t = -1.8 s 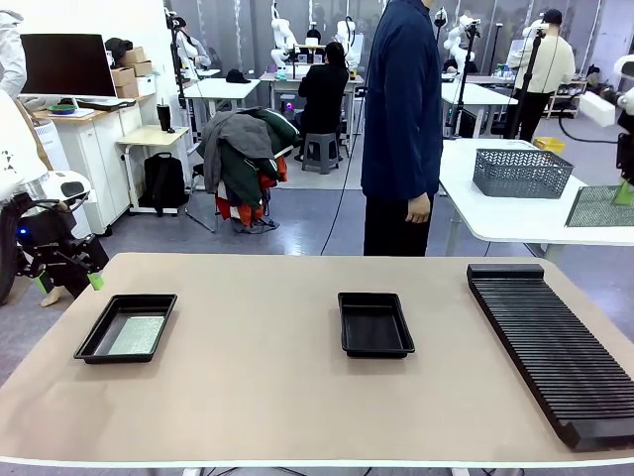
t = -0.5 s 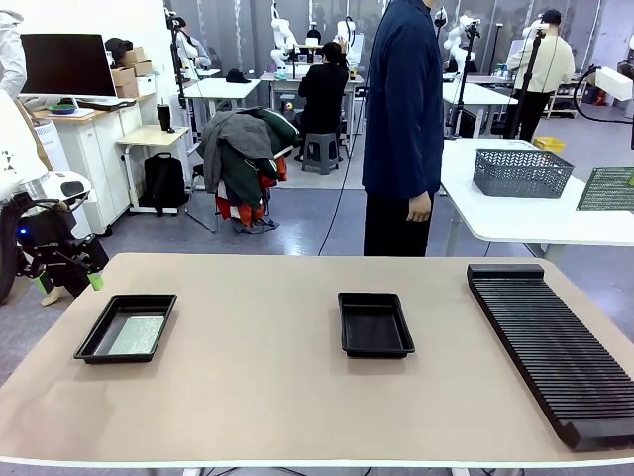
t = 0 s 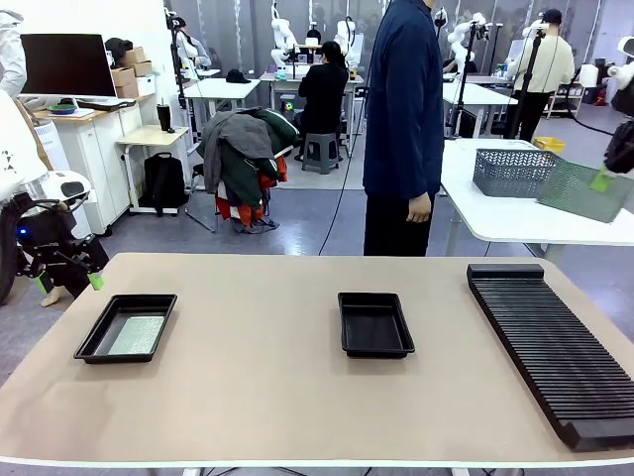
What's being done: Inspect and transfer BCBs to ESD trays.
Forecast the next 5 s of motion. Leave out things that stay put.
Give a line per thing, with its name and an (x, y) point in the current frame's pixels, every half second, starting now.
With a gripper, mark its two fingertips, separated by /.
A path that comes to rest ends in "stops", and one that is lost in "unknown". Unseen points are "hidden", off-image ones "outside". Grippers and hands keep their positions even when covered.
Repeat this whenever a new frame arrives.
green circuit board: (584, 190) (518, 212) (447, 238) (400, 262) (368, 287) (368, 302) (367, 311) (366, 316) (366, 319) stops
robot's right gripper: (596, 189)/(596, 189) (530, 208)/(530, 208) (455, 238)/(454, 238) (400, 256)/(399, 255) (371, 287)/(371, 286) (372, 302)/(371, 302) (370, 311)/(370, 310) (369, 315)/(369, 315) (369, 318)/(369, 318) (369, 318)/(369, 318) (376, 324)/(370, 319)

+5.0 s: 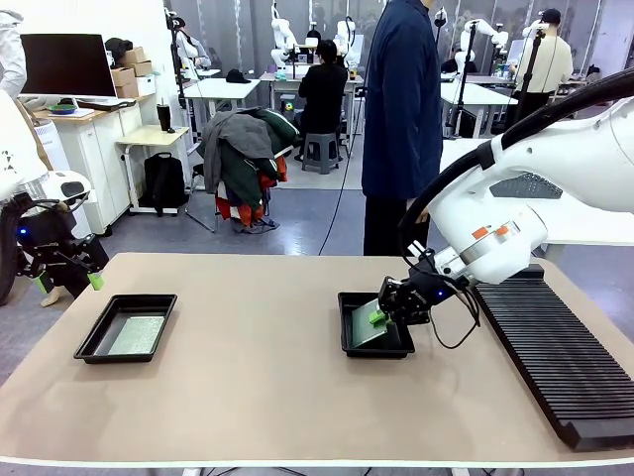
robot's left gripper: (97, 288)/(53, 290) (97, 288)/(53, 290) (97, 288)/(53, 290) (97, 288)/(53, 290) (97, 288)/(53, 290) (97, 288)/(53, 290) (97, 288)/(53, 290) (97, 288)/(53, 290) (98, 288)/(54, 290) (155, 265)/(111, 267) (249, 254)/(205, 252)
robot's right gripper: (376, 324)/(370, 319) (386, 325)/(371, 315) (405, 315)/(372, 305) (425, 297)/(384, 292) (435, 292)/(392, 288) (434, 292)/(392, 289) (434, 292)/(392, 289) (434, 292)/(392, 289) (434, 292)/(392, 289) (452, 302)/(411, 288) (484, 309)/(447, 291)

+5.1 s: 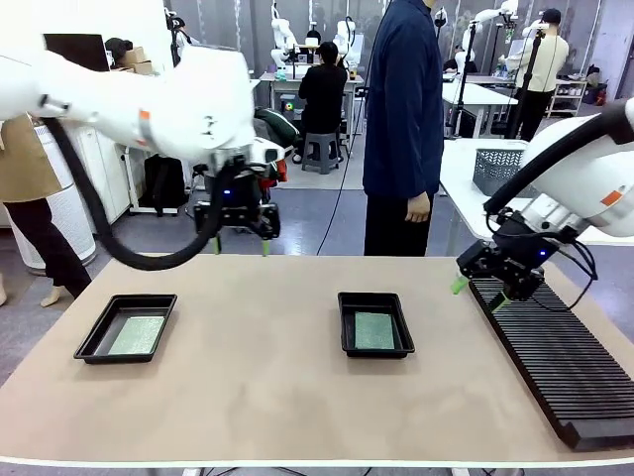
robot's left gripper: (263, 254)/(220, 251) (314, 263)/(271, 261) (346, 287)/(304, 286) (360, 308)/(319, 307) (363, 315)/(324, 314) (363, 316)/(324, 314) (362, 316)/(328, 315) (357, 320)/(336, 320) (350, 321)/(343, 321) stops
robot's right gripper: (490, 309)/(454, 291) (512, 308)/(479, 289) stops

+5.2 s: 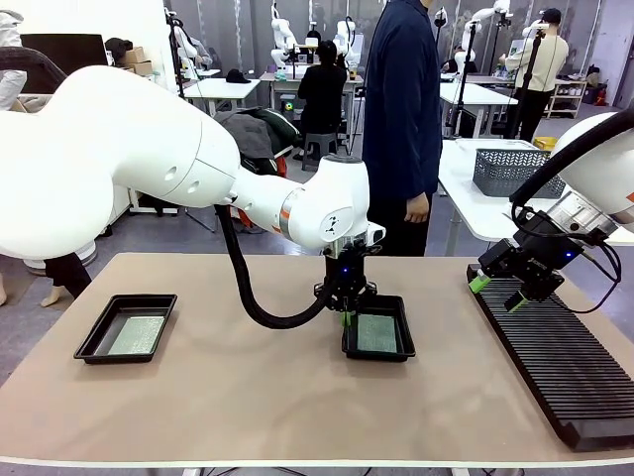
green circuit board: (376, 333) (375, 329) (365, 332) (348, 328) (315, 324) (281, 324) (250, 327) (234, 329) (224, 333) (220, 337) (220, 339)
black plastic tray: (377, 328) (375, 324) (364, 326) (346, 321) (310, 317) (275, 317) (243, 321) (227, 322) (218, 326) (213, 330) (213, 332)
robot's left gripper: (347, 322)/(346, 322) (348, 316)/(347, 316) (337, 318)/(335, 318) (322, 314)/(320, 315) (291, 309)/(290, 309) (243, 313)/(242, 314) (217, 315)/(216, 315) (202, 317)/(201, 317) (191, 320)/(190, 320) (187, 326)/(186, 326) (187, 328)/(186, 328)

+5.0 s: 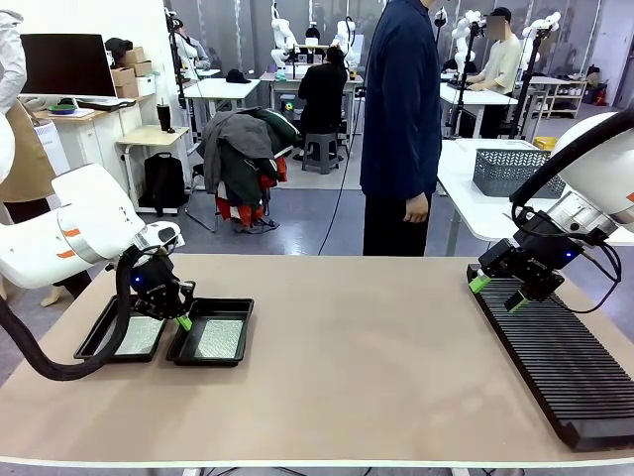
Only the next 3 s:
robot's left gripper: (187, 328)/(186, 328) (191, 327)/(184, 329) (198, 318)/(174, 324) (186, 298)/(143, 302) (177, 285)/(129, 287) stops

